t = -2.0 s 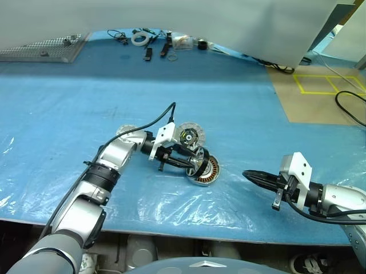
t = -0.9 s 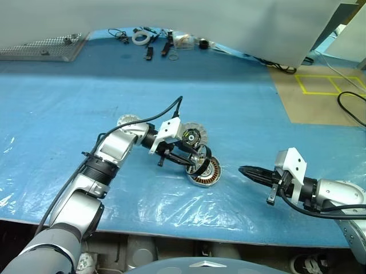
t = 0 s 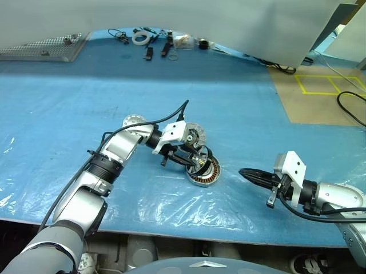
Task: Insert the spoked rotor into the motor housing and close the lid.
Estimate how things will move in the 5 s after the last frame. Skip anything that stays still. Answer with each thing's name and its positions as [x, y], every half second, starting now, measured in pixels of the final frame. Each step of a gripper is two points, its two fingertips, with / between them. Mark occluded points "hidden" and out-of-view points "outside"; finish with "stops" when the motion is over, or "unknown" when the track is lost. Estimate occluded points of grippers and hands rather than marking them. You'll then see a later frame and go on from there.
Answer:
spoked rotor: [200, 161] [201, 165] [202, 167] [203, 167] [202, 167] [199, 167] [197, 166] [196, 169] [198, 170] stops
round motor housing: [204, 170] [203, 170] [202, 170] [203, 170] [202, 170] [199, 169] [197, 168] [196, 171] [198, 172] stops
left gripper: [200, 155]/[196, 165] [199, 143]/[196, 160] [187, 136]/[185, 158] [179, 144]/[181, 165] [173, 149]/[177, 170] [173, 151]/[178, 171] [174, 151]/[179, 171] [174, 149]/[179, 169] [173, 149]/[179, 169] [173, 148]/[179, 168] [165, 141]/[171, 159]
right gripper: [240, 170]/[238, 172] [239, 167]/[237, 169] [232, 161]/[231, 163] [217, 160]/[216, 162] [202, 160]/[202, 163] [197, 161]/[196, 163] [192, 160]/[191, 162] [189, 160]/[189, 163] [190, 156]/[189, 158] [192, 149]/[191, 152] [214, 150]/[213, 152]

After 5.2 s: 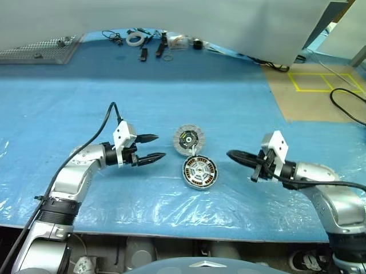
left gripper: [159, 137]/[166, 154] [167, 127]/[172, 140] [166, 131]/[172, 144] [163, 137]/[170, 152] [161, 143]/[169, 159] [156, 141]/[163, 156] [148, 137]/[156, 151] [151, 132]/[159, 146] [153, 122]/[161, 134] [163, 108]/[171, 118] [179, 109]/[186, 116]
right gripper: [228, 152]/[226, 154] [229, 156]/[228, 158] [217, 147]/[216, 149] [204, 140]/[203, 142] [192, 133]/[191, 135] [187, 129]/[186, 131] [186, 125]/[185, 128] [193, 123]/[192, 125] [209, 132]/[208, 134] [218, 146]/[217, 148] [224, 145]/[222, 147]

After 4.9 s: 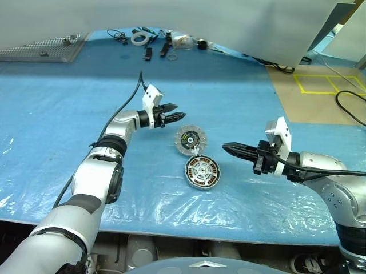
round silver motor lid: [190, 140] [193, 140] [194, 141] [196, 145] [197, 151] [198, 152] [200, 163] [203, 172] [202, 173] [201, 172] [199, 172]
left gripper: [178, 106]/[186, 114] [184, 123]/[185, 124] [192, 126]/[193, 129] [198, 132]/[199, 135] [204, 140]/[205, 143] [198, 145]/[199, 147] [204, 151]/[206, 154] [214, 160]/[215, 162] [203, 146]/[203, 147] [192, 147]/[192, 164] [197, 158]/[194, 183]
right gripper: [223, 145]/[222, 147] [226, 145]/[225, 147] [231, 161]/[230, 163] [233, 167]/[232, 169] [232, 165]/[231, 167] [231, 165]/[230, 168] [232, 164]/[231, 166] stops

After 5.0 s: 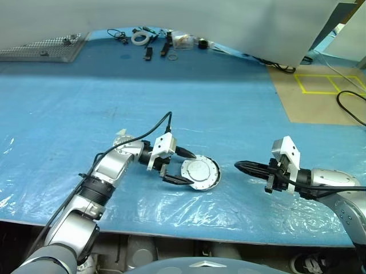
round silver motor lid: [199, 172] [199, 172] [200, 172] [201, 172] [205, 173] [209, 170] [205, 171] [202, 172] [203, 173] stops
left gripper: [197, 158]/[194, 183] [202, 158]/[198, 186] [206, 159]/[204, 187] [207, 160]/[205, 183] [211, 160]/[211, 182] [215, 158]/[217, 180] [211, 158]/[212, 180] [209, 160]/[209, 182] [210, 161]/[209, 183] [213, 160]/[212, 182] [212, 161]/[212, 183]
right gripper: [235, 163]/[234, 165] [236, 164]/[234, 166] [236, 166]/[234, 167] [238, 168]/[237, 170] stops

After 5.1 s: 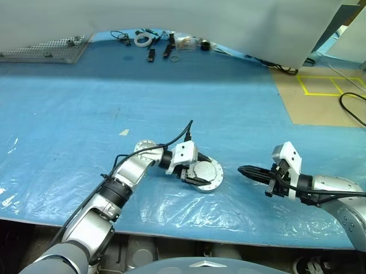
left gripper: [212, 162]/[212, 183] [212, 162]/[210, 183] [212, 162]/[210, 183] [212, 161]/[211, 183] [210, 157]/[210, 182] [198, 140]/[200, 165] [178, 135]/[183, 159] [160, 144]/[168, 168] [157, 152]/[165, 176] [158, 155]/[166, 179] [159, 155]/[167, 179]
right gripper: [238, 167]/[237, 170] [238, 166]/[237, 168] [237, 165]/[236, 168] [238, 165]/[237, 167] [237, 165]/[236, 167] [230, 158]/[229, 162] [219, 154]/[216, 168] [209, 154]/[205, 179] [204, 154]/[200, 180] [200, 156]/[197, 181] [199, 157]/[197, 178]

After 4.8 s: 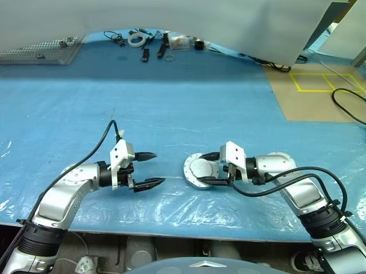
left gripper: [158, 155]/[166, 179] [161, 156]/[169, 180] [172, 155]/[178, 178] [185, 160]/[188, 174] [190, 166]/[191, 168] [190, 168]/[191, 170] [193, 168]/[194, 170] stops
right gripper: [199, 157]/[197, 179] [199, 157]/[196, 178] [200, 157]/[197, 178] [200, 157]/[197, 178] [200, 157]/[197, 178] [200, 157]/[198, 178] [202, 156]/[198, 177] [202, 156]/[198, 177] [204, 153]/[198, 176] [212, 159]/[209, 171] [219, 164]/[218, 166]

